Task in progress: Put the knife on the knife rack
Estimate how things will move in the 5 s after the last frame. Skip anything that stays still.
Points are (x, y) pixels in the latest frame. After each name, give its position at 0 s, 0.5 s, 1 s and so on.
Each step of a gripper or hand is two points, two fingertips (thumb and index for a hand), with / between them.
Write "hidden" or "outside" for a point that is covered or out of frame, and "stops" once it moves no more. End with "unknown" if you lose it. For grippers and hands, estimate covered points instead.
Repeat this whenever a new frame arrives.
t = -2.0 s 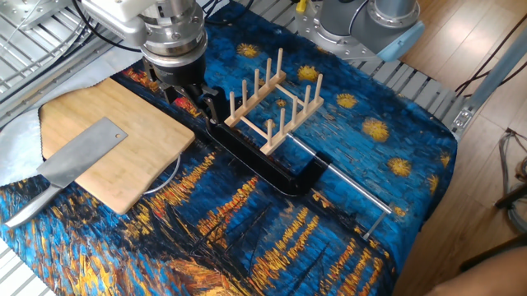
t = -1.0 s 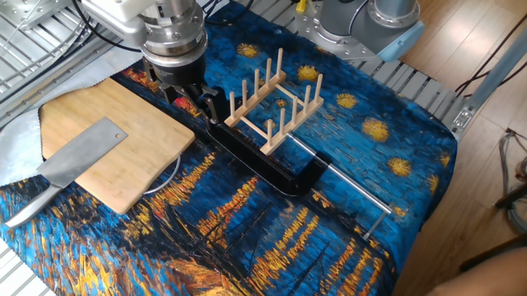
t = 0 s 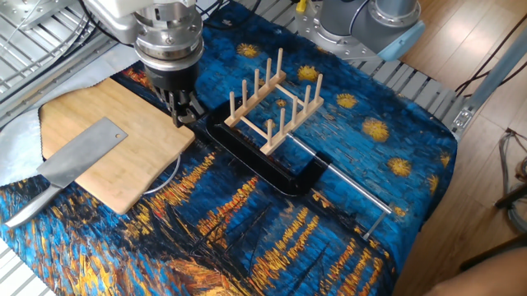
gripper: (181, 122)/(180, 121) (180, 122)/(179, 122) (180, 123)/(180, 122) (181, 124)/(180, 124) (179, 125)/(179, 124) (178, 124)/(178, 124) (176, 124)/(176, 123) (170, 116)/(170, 115) (169, 115)/(162, 108) (154, 139)/(144, 131) (153, 146)/(140, 136)

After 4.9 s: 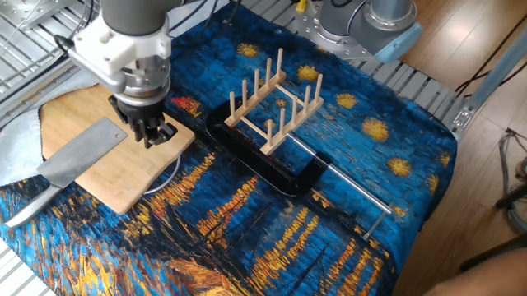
gripper: (152, 144)/(141, 136) (154, 146)/(141, 135) (140, 157)/(125, 146) (118, 174)/(103, 164) (115, 177)/(101, 166) (98, 189)/(83, 178) (84, 195)/(69, 184) (86, 198)/(71, 186) (82, 199)/(66, 186) (77, 199)/(62, 186) (69, 195)/(51, 181)

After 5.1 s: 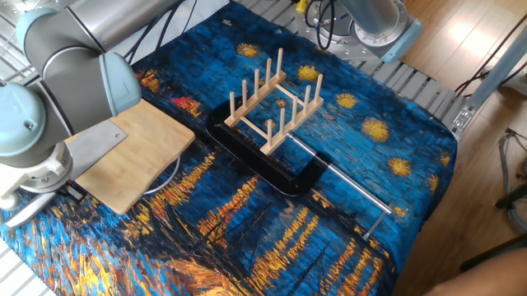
gripper: (68, 194)/(50, 180) (63, 191)/(44, 177) (55, 189)/(36, 175) (54, 189)/(35, 174) (60, 192)/(42, 177) (65, 195)/(47, 180) (67, 191)/(50, 177) (69, 189)/(51, 174) (69, 189)/(51, 175) (70, 190)/(53, 175) (72, 190)/(56, 175)

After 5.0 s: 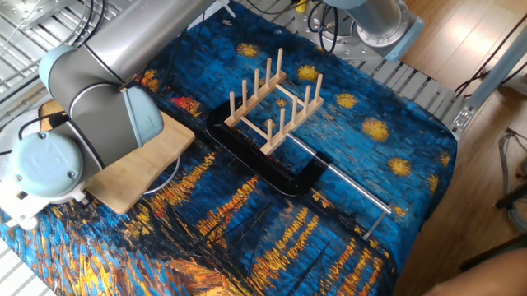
gripper: (72, 190)/(56, 175) (71, 187)/(55, 172) (71, 188)/(55, 171) (71, 188)/(56, 172) (71, 187)/(55, 170) (70, 185)/(54, 169) (68, 186)/(52, 169) (67, 188)/(51, 171) (67, 189)/(52, 172) (63, 187)/(56, 178) (56, 176)/(56, 176)

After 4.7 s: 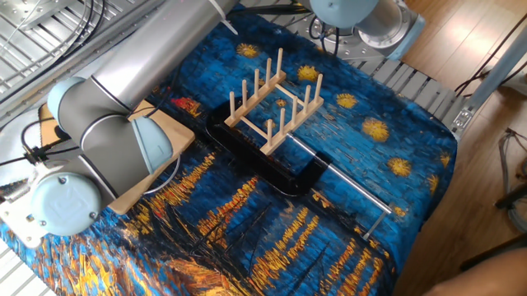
steel cleaver knife: (66, 161) hidden hidden (44, 136) (46, 133) (44, 137) (44, 139) (53, 138) (62, 149) (76, 156) (99, 154)
wooden peg rack: (274, 105) (274, 105) (274, 105) (274, 105) (274, 105) (274, 105) (274, 105) (273, 111) (265, 133) (236, 186) (210, 214)
black C-clamp with steel screw: (287, 166) (287, 166) (287, 166) (287, 166) (287, 166) (287, 166) (287, 166) (289, 171) (291, 188) (279, 216) (262, 224)
human hand: outside outside outside (371, 239)/(372, 216) (356, 208)/(351, 187) (346, 187)/(338, 167) (347, 187)/(338, 167) (351, 190)/(340, 170) (359, 196)/(343, 177) (338, 179)/(319, 171) (298, 152)/(282, 150)
gripper: (60, 183)/(56, 178) (53, 172)/(52, 172) (42, 160)/(42, 160) (37, 147)/(37, 147) (42, 139)/(42, 139) (38, 142)/(38, 141) (29, 160)/(29, 160) (46, 146)/(45, 146) (58, 154)/(57, 154) (65, 168)/(65, 168) (96, 150)/(95, 150)

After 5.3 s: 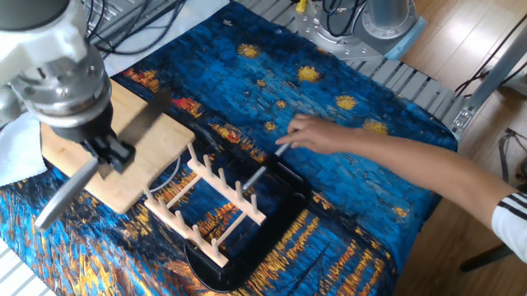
steel cleaver knife: (110, 156) (120, 167) (131, 178) (136, 184) (138, 190) (141, 193) (143, 197) (145, 202) (146, 206) stops
gripper: (107, 158)/(107, 157) (119, 175)/(118, 175) (124, 186)/(123, 185) (129, 194)/(129, 194) (134, 197)/(133, 196) (137, 200)/(137, 200) (139, 204)/(139, 204) (141, 210)/(141, 210) (142, 215)/(141, 214) (141, 217)/(141, 216) (145, 222)/(138, 216)

